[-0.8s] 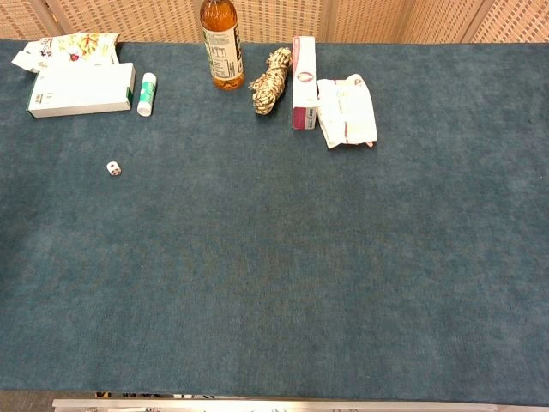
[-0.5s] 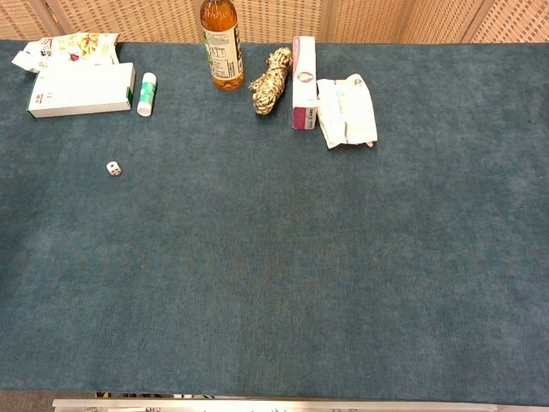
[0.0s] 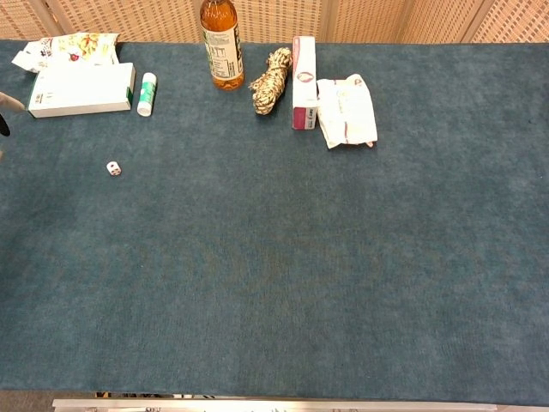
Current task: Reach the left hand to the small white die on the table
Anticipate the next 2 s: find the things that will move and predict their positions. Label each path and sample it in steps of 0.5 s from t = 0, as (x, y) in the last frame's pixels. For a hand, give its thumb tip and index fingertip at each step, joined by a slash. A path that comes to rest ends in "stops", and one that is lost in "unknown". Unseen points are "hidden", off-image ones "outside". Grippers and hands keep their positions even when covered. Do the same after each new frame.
small white die: (114, 168) (114, 168) (114, 168) (114, 168) (126, 165)
left robot hand: (1, 153)/(23, 108) (42, 159)/(79, 141) (56, 180)/(88, 167) (69, 183)/(100, 172) (89, 177)/(119, 166)

